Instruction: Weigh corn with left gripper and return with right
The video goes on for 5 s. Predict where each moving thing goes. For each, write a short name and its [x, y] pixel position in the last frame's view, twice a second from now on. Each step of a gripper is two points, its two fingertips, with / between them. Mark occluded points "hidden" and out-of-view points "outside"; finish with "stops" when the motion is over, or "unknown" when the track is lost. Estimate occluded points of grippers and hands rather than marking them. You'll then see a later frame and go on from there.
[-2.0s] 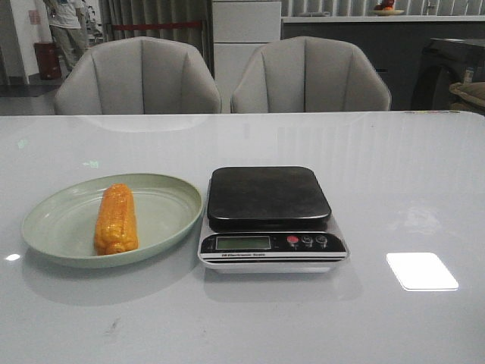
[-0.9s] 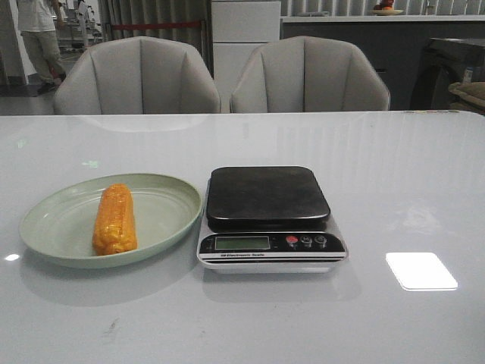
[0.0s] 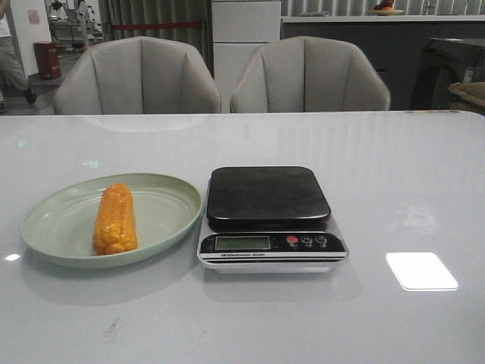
orange corn cob: [116, 219] [116, 219] [116, 219] [117, 218] [118, 216] [183, 203] [250, 188] [259, 187] stops
robot's left gripper: outside outside outside/[22, 128] [82, 206]/[130, 206] [114, 233]/[145, 232] [227, 157]/[251, 155] [259, 197]/[302, 195] [213, 92]/[265, 87] [11, 14]/outside outside outside

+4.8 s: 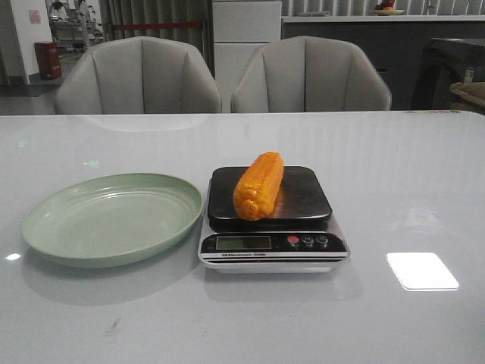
orange corn cob: [259, 187] [259, 187] [259, 187] [259, 187] [259, 187] [259, 187] [246, 171] [187, 185] [115, 220] [110, 218] [110, 219]
robot's right gripper: outside outside outside outside [272, 117]/[332, 119] [221, 162]/[276, 173] [235, 215]/[278, 221] [125, 189]/[170, 197] [78, 239]/[137, 244] [129, 133]/[191, 136] outside

